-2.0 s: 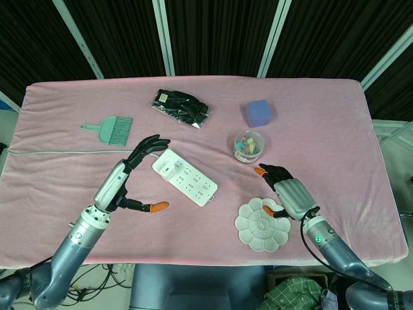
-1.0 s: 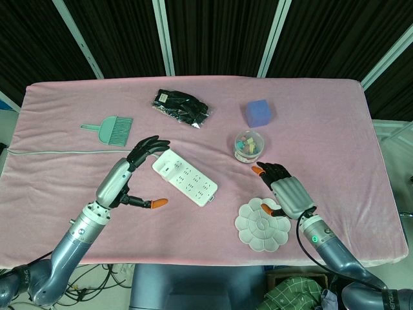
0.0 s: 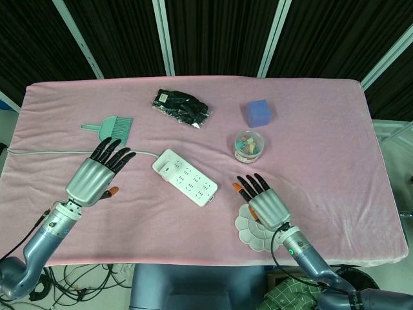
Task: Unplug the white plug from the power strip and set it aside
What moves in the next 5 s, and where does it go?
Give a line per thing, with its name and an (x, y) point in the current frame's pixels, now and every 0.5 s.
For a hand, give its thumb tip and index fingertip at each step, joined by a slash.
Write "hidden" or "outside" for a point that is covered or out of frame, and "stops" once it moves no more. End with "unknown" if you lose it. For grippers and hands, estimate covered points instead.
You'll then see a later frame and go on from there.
left robot hand: (118, 188)/(136, 153) (129, 200)/(146, 164) (141, 199)/(159, 165) (156, 193)/(175, 161) (160, 188)/(178, 158) (164, 185)/(181, 158) (169, 184)/(183, 163) (167, 183)/(180, 164) stops
right robot hand: (249, 206)/(233, 183) (225, 216)/(205, 190) (211, 214)/(191, 188) (208, 212)/(188, 186) (208, 211)/(189, 184) (210, 211)/(191, 185) stops

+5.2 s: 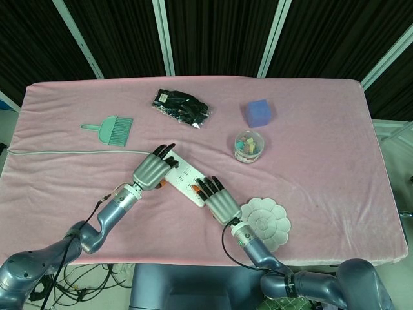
white plug: (168, 170) (168, 170) (168, 170) (168, 171) (168, 172) (168, 172) (167, 172) (168, 172) (169, 170) (160, 166) (136, 181)
left robot hand: (166, 181)/(177, 166) (166, 181)/(178, 166) (166, 181)/(178, 167) (167, 181)/(178, 167) (167, 181)/(178, 168) (166, 183)/(177, 168) (165, 182)/(176, 167) (167, 182)/(177, 166) (171, 180)/(180, 163) (162, 178)/(171, 159) (137, 193)/(145, 172)
right robot hand: (212, 212)/(192, 185) (212, 212)/(193, 185) (212, 213)/(193, 186) (212, 213)/(193, 187) (212, 213)/(193, 187) (212, 213)/(193, 187) (212, 213)/(192, 187) (212, 214)/(192, 188) (212, 214)/(192, 189) (216, 197)/(201, 169) (250, 183)/(239, 154)

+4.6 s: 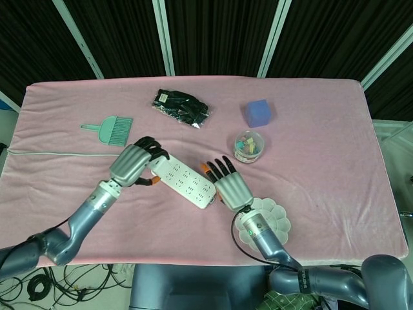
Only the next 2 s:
white plug: (157, 165) (130, 185) (111, 191) (106, 182) (106, 182)
left robot hand: (159, 178)/(168, 159) (132, 197)/(139, 175) (113, 212)/(118, 181) (94, 222)/(96, 180) (72, 231)/(70, 188)
right robot hand: (217, 193)/(203, 165) (258, 181)/(248, 151) (297, 173)/(292, 141) (327, 188)/(327, 154) (341, 209)/(342, 175)

